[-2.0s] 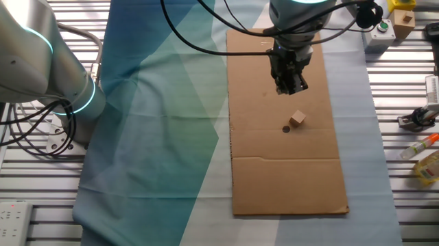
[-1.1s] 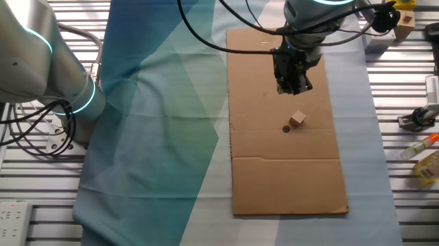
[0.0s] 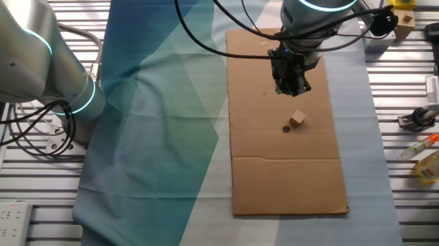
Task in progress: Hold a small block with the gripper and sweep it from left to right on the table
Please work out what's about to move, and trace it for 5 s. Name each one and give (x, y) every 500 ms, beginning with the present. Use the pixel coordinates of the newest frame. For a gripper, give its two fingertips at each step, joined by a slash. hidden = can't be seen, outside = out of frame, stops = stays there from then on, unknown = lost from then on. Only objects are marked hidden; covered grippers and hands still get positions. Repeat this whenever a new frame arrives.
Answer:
gripper: (280, 91)/(280, 91) (280, 91)/(280, 91) (296, 93)/(296, 93) (305, 103)/(305, 103) (307, 111)/(307, 111) (307, 113)/(307, 113) (306, 115)/(307, 116) (302, 108)/(311, 120) (299, 100)/(318, 122) (298, 103)/(319, 123) (297, 103)/(318, 124)

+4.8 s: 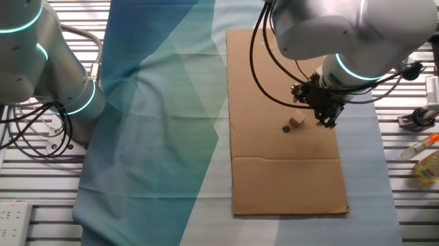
gripper: (297, 103)/(318, 123) (296, 106)/(317, 125) (296, 108)/(316, 127) (297, 110)/(313, 125) (295, 112)/(310, 127) (292, 114)/(307, 128) (292, 116)/(304, 127) (295, 118)/(302, 125) (295, 118)/(302, 125) (298, 115)/(304, 122) (300, 110)/(304, 118)

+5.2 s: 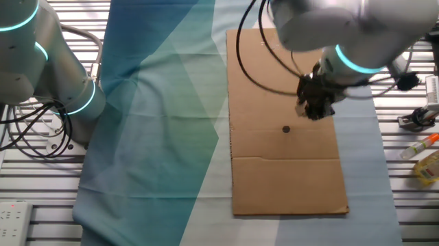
small wooden block: (303, 109) (302, 87) (300, 72) (297, 62) (294, 58) (292, 57) (291, 59) stops
gripper: (301, 103)/(305, 112) (300, 83)/(304, 91) (298, 69)/(300, 77) (296, 58)/(298, 66) (292, 55)/(293, 63) (291, 55)/(292, 63) (290, 57)/(291, 64) stops

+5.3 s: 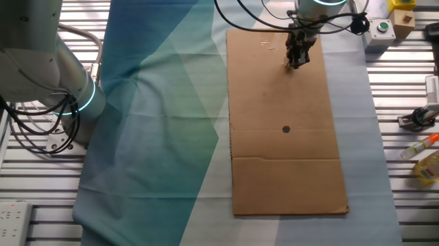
gripper: (289, 59)/(291, 67) (289, 60)/(291, 67) (289, 60)/(291, 68) (288, 59)/(291, 70) (289, 58)/(291, 70) (289, 55)/(291, 66) (288, 53)/(290, 65) (289, 55)/(291, 66) (295, 63)/(297, 70) (296, 66)/(297, 70) (295, 73)/(295, 73)

